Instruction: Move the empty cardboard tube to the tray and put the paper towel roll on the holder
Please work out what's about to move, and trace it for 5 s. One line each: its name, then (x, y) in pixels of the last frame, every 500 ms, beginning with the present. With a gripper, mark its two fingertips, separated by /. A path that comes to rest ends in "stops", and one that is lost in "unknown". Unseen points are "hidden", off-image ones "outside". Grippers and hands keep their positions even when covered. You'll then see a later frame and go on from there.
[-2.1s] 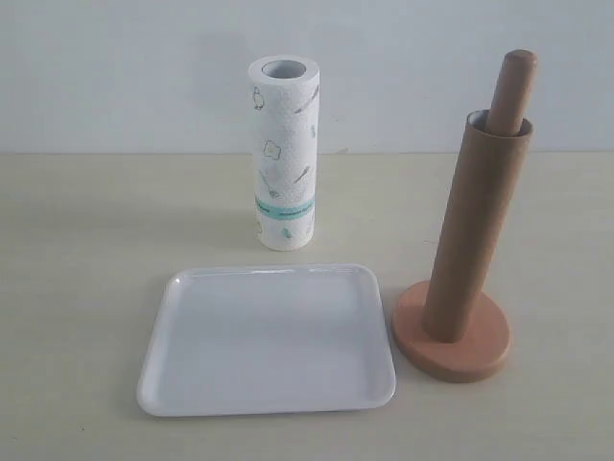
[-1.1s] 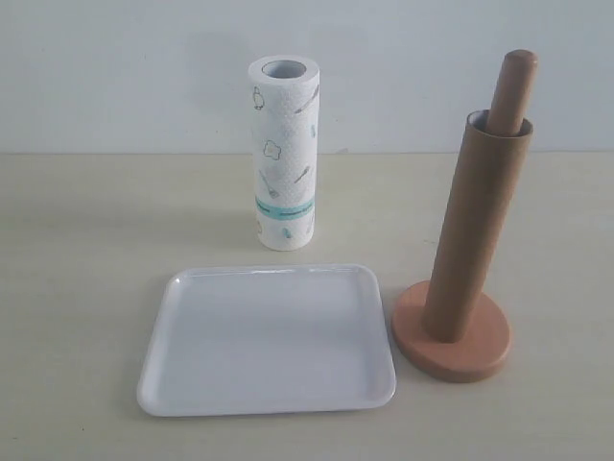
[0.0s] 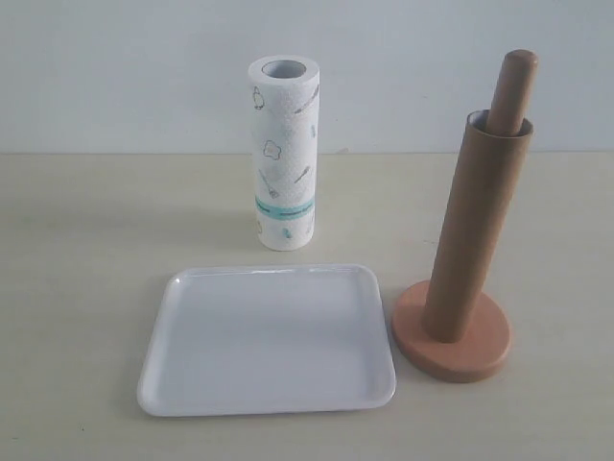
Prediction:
brown cardboard tube: (474, 226) (474, 226) (474, 226) (474, 226) (474, 226) (478, 209) (483, 165) (495, 47) (502, 27) (436, 108) (352, 215)
robot's right gripper: outside outside (459, 262)/(483, 248) (460, 236)/(541, 213) (447, 192)/(529, 174) (439, 176)/(492, 165) (466, 103)/(526, 93) outside outside (154, 105)/(204, 54) (181, 283)/(194, 228)

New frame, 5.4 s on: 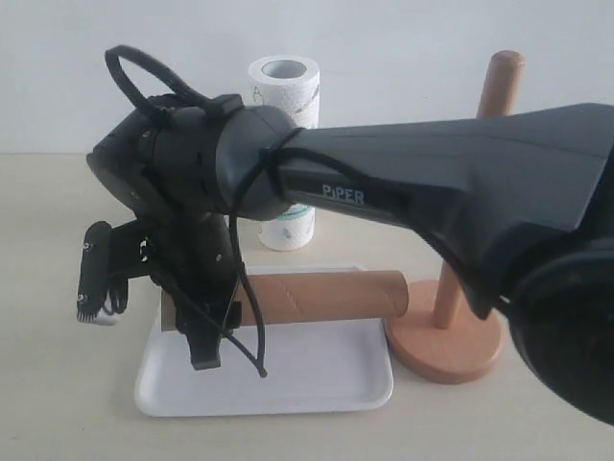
brown cardboard tube: (284, 300) (262, 323) (258, 319) (260, 303) stops
robot's right gripper: (219, 330)/(218, 281) (198, 347)/(201, 297) (204, 350)/(213, 282) (152, 278)/(152, 277) (211, 260)/(211, 260) outside outside outside outside outside outside

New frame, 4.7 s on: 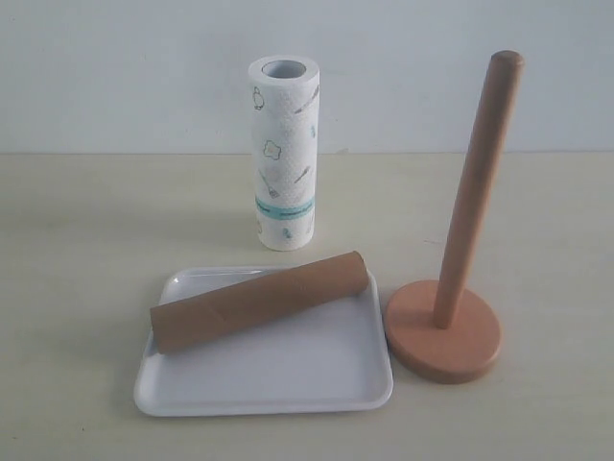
robot's left gripper: outside outside outside outside outside outside (61, 95)/(65, 97) (171, 130)/(215, 154) (219, 117)/(266, 136) (252, 105)/(300, 126) (273, 91)/(323, 110)

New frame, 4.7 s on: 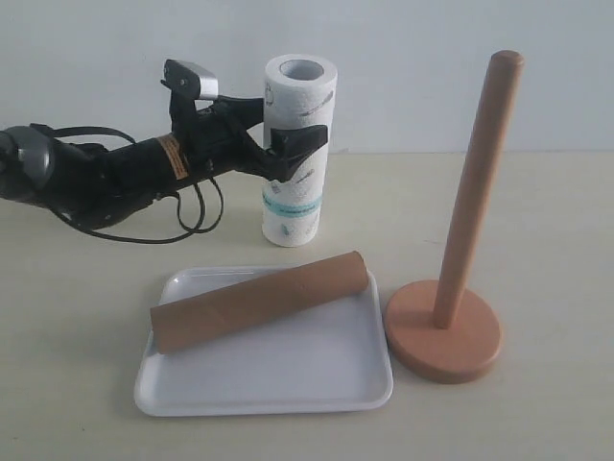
white patterned paper towel roll: (296, 150) (291, 148) (291, 148) (290, 147) (255, 98) hidden hidden hidden hidden (496, 81) (486, 141)
robot's left gripper: (271, 93)/(319, 117) (262, 88)/(313, 99) (265, 87)/(318, 95) (265, 79)/(311, 82) (254, 68)/(295, 69) outside outside outside outside outside outside

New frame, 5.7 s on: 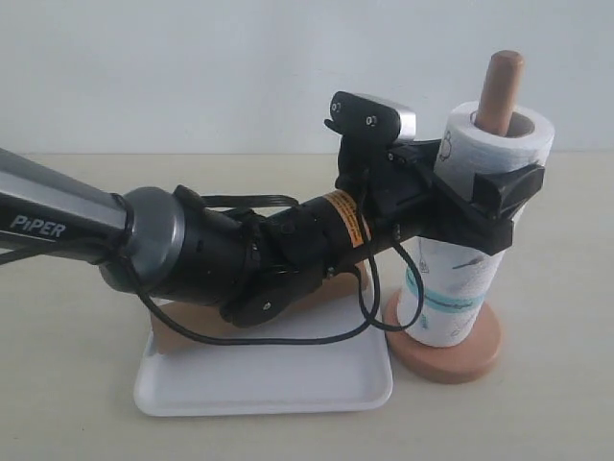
robot's left gripper: (455, 133)/(530, 155) (447, 140)/(534, 156) (438, 176)/(529, 202) (408, 193)/(494, 252) (241, 209)/(318, 292) (156, 91)/(248, 189) outside/(145, 104) outside stops

